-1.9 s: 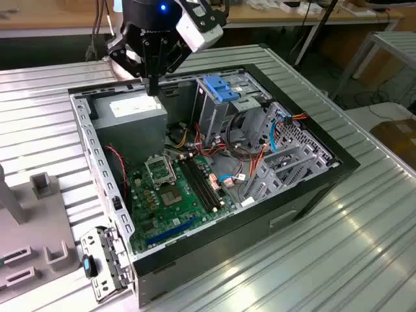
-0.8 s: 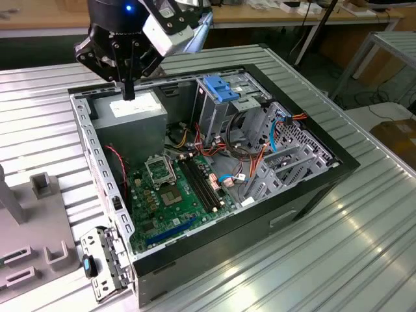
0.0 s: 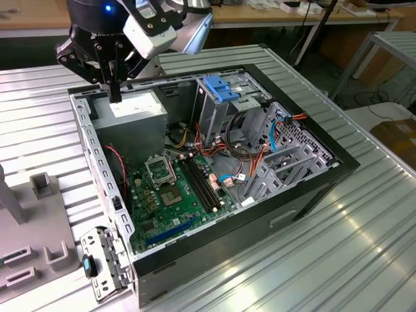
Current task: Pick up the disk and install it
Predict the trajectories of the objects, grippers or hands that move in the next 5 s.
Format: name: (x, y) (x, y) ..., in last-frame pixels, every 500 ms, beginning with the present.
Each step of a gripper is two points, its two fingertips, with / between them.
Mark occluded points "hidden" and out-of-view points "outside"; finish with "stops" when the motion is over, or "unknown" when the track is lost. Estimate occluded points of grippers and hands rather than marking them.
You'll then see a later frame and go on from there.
gripper: (114, 101)/(114, 101) (106, 102)/(105, 102) (95, 104)/(94, 104) (85, 106)/(84, 106) (73, 108)/(72, 109) (55, 108)/(55, 108) (33, 109)/(32, 109) outside outside outside outside

